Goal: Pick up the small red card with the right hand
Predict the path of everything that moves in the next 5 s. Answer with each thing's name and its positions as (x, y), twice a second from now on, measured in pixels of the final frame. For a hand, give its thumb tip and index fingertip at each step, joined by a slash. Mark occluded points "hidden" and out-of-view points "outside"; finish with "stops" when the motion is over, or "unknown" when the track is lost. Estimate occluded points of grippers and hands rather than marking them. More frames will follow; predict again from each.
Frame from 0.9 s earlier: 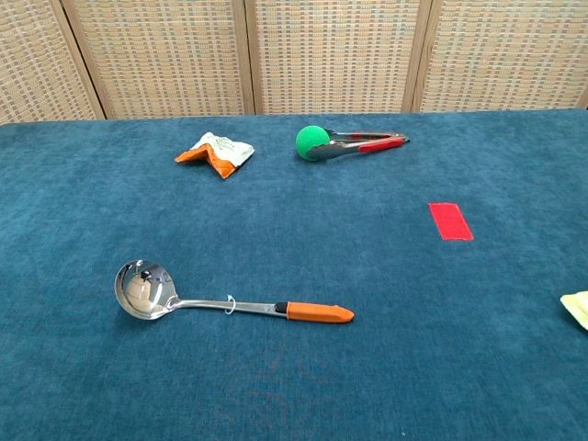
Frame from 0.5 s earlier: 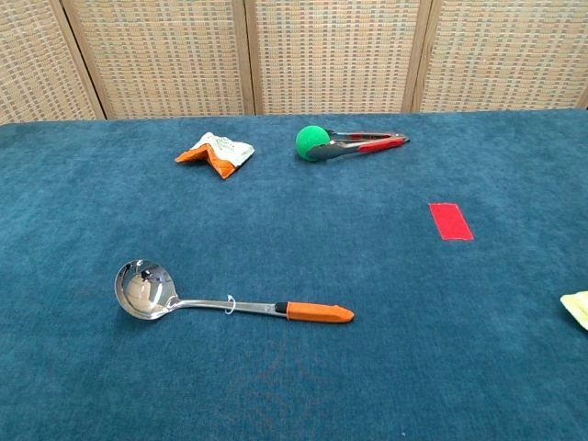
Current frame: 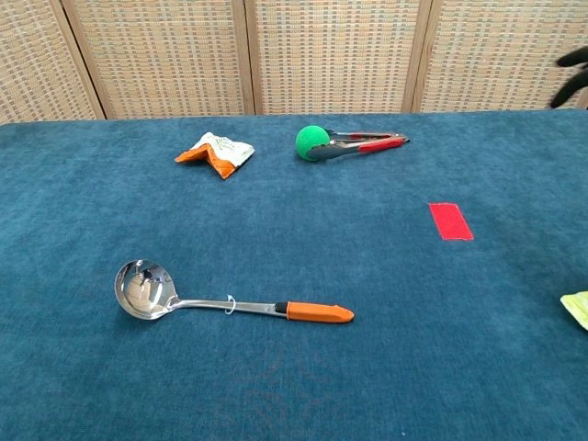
right robot hand: (586, 158)/(552, 106) (505, 211)/(471, 161) (466, 239)/(433, 193) (465, 243)/(435, 198) (455, 227)/(430, 188) (443, 192)/(420, 150) (453, 224)/(426, 182) (459, 242)/(432, 202) (460, 234)/(438, 201) (458, 221)/(448, 202) (452, 218)/(450, 205)

